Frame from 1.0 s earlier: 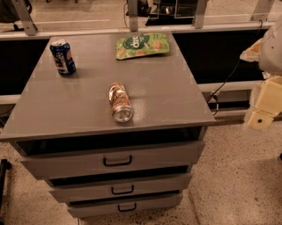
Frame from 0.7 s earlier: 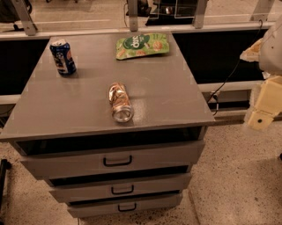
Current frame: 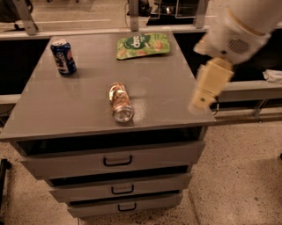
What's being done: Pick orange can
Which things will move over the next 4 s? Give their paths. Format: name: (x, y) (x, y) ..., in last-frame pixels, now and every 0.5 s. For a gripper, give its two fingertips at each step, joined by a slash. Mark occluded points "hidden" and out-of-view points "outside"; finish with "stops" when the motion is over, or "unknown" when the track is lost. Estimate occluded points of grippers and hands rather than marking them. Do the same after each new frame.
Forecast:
orange can: (120, 102) (120, 102) (120, 102) (120, 102) (120, 102) (120, 102) (121, 102) (126, 98) (130, 90)
robot gripper: (194, 112)/(194, 50) (140, 97)/(158, 48) (110, 90)/(145, 57) (95, 87)/(143, 69) (89, 88)/(142, 79) (93, 93)/(140, 85) (107, 103)/(133, 94) (115, 99)/(135, 91) (119, 91)/(139, 81)

